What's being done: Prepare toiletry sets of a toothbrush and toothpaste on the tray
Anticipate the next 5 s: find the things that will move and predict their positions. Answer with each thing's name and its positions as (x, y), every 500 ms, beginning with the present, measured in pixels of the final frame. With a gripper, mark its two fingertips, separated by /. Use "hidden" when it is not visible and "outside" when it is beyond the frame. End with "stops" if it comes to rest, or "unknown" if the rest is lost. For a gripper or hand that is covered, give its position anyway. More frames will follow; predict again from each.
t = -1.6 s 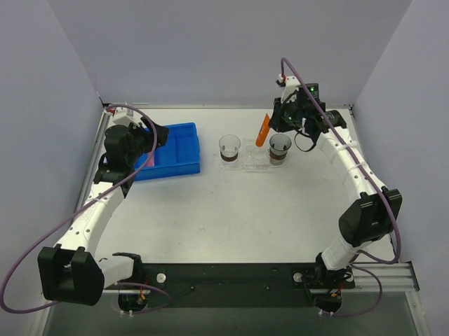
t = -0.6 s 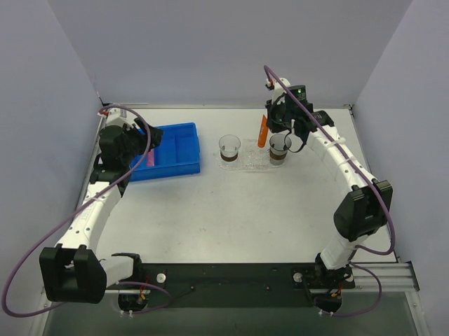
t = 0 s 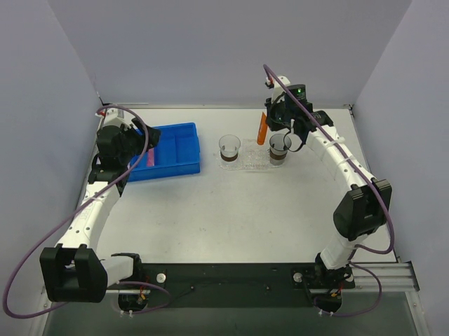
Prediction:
orange toothpaste tube: (262, 129) (262, 133) (261, 136) (261, 139) (259, 142) (258, 146) stops
robot's left gripper: (147, 136)/(159, 131) (146, 139)/(159, 133) (145, 139)/(158, 133) (144, 139)/(156, 134) (143, 139)/(155, 134) (143, 140)/(155, 134) (141, 146)/(154, 141) (139, 151)/(152, 146) stops
robot's right gripper: (266, 122)/(268, 121) (264, 125)/(266, 124) (264, 128)/(266, 127) (263, 130)/(265, 130) (261, 131)/(265, 129) (258, 132)/(267, 128) (244, 140)/(256, 133) (239, 139)/(249, 132) (238, 142)/(245, 136) (241, 143)/(246, 138) (242, 144)/(246, 140)

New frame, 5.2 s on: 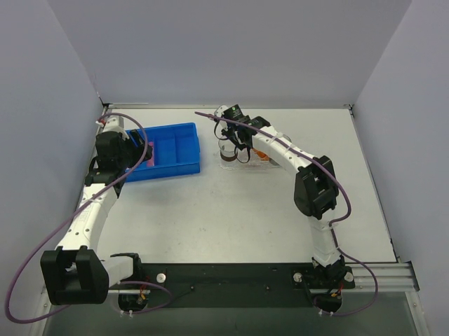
robot's left gripper: (137, 153)/(151, 148) (139, 153)/(154, 148) (139, 153)/(154, 148) (138, 152)/(153, 147) (140, 153)/(154, 148) (145, 156)/(160, 153) (146, 157)/(161, 154) (147, 159)/(162, 156) (147, 160)/(162, 156) (147, 160)/(162, 156) (142, 160)/(157, 157)
robot's right gripper: (242, 144)/(246, 139) (241, 141)/(243, 140) (241, 141)/(243, 139) (242, 139)/(244, 138) (247, 137)/(249, 136) (250, 135)/(252, 134) (252, 134)/(254, 134) (252, 133)/(254, 132) (257, 133)/(259, 133) (253, 135)/(265, 133) (256, 130)/(271, 129)

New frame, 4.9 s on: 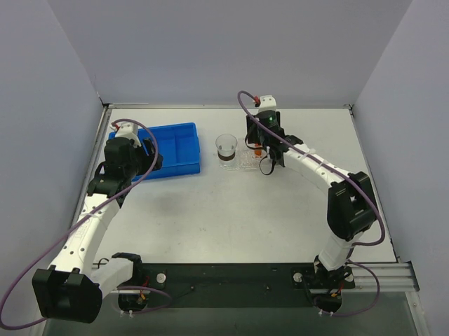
robot's left gripper: (146, 160)/(161, 157) (131, 161)/(147, 158) (134, 147)/(142, 145) (139, 140)/(145, 138) (145, 148)/(151, 147) (146, 150)/(153, 149) (141, 150)/(148, 149) (140, 151)/(150, 150) (147, 151)/(151, 151) (148, 152)/(149, 151) (142, 137)/(143, 137)
robot's right gripper: (253, 132)/(269, 130) (267, 123)/(282, 124) (275, 119)/(288, 120) (275, 118)/(285, 120) (274, 118)/(284, 120) (273, 117)/(283, 119) (272, 117)/(282, 119) (272, 117)/(281, 119) (272, 116)/(281, 119) stops

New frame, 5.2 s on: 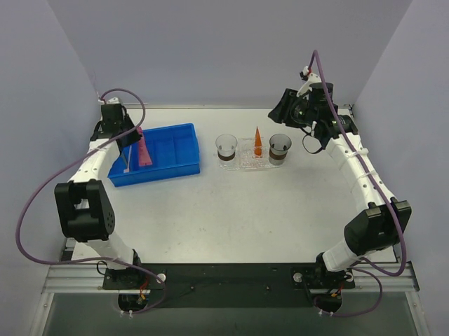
pink toothpaste tube: (143, 148) (154, 146) (174, 154) (185, 158) (188, 161) (191, 161) (199, 163) (226, 170) (228, 181) (224, 190) (224, 194)
robot's left gripper: (137, 136)/(138, 136) (143, 137)/(143, 136) (162, 146)/(163, 145) (175, 151)/(175, 150) (178, 154)/(178, 153) (181, 153)/(181, 152) (182, 162)/(188, 149) (187, 150)/(202, 156) (226, 168)/(234, 188) (229, 182)/(234, 205) (226, 187)/(229, 206)
robot's right gripper: (270, 115)/(279, 117) (236, 127)/(245, 127) (206, 163)/(213, 162) (202, 171)/(208, 169) (203, 172)/(208, 170) (204, 174)/(206, 173) (210, 172)/(211, 171) (238, 180)/(239, 180) (239, 190)/(240, 190) (234, 197)/(235, 197) (233, 200)/(234, 200)

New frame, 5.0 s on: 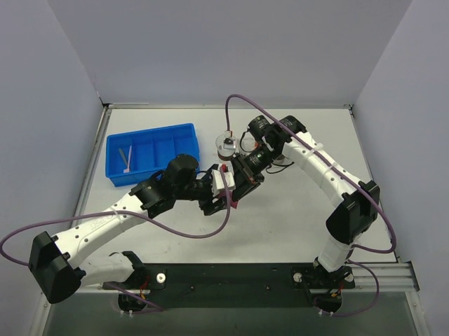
pink toothpaste tube: (224, 194) (227, 190) (227, 181) (230, 178) (234, 179) (237, 175) (253, 155) (253, 127) (253, 125) (247, 125) (248, 129)
robot's left gripper: (226, 187)/(229, 206) (228, 194)/(229, 198) (226, 182)/(229, 185) (234, 177)/(237, 179) (236, 179)/(239, 181) (229, 174)/(243, 182) (194, 159)/(210, 161) (172, 153)/(190, 151) (174, 150)/(192, 149) (176, 143)/(194, 142) (175, 143)/(193, 141)
robot's right gripper: (233, 200)/(234, 199) (237, 191)/(238, 191) (238, 176)/(247, 175) (240, 165)/(251, 164) (237, 165)/(243, 164) (240, 163)/(242, 163) (261, 144)/(263, 143) (259, 117)/(261, 117) (255, 117)/(257, 117) (249, 118)/(251, 117) (250, 118)/(252, 117)

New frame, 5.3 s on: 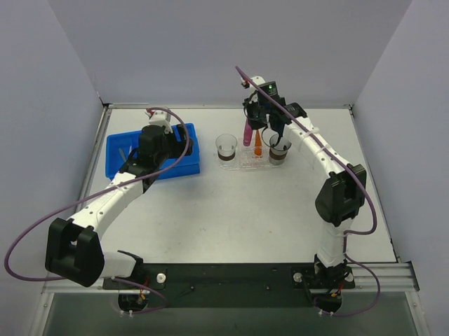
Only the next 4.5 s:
pink toothpaste tube: (248, 131) (248, 133) (247, 137) (247, 140) stops
robot's left gripper: (174, 142)/(192, 141) (173, 142)/(191, 141) (173, 142)/(191, 140) (173, 142)/(191, 140) (174, 143)/(192, 142) (173, 143)/(191, 141) (163, 144)/(181, 141) (102, 155)/(112, 149) (119, 166)/(126, 164) (124, 167)/(131, 166)
robot's right gripper: (248, 123)/(250, 122) (249, 126)/(251, 126) (249, 129)/(251, 128) (249, 131)/(251, 130) (247, 133)/(250, 132) (243, 134)/(252, 131) (240, 131)/(251, 128) (251, 108)/(260, 106) (270, 109)/(278, 108) (268, 111)/(275, 111)

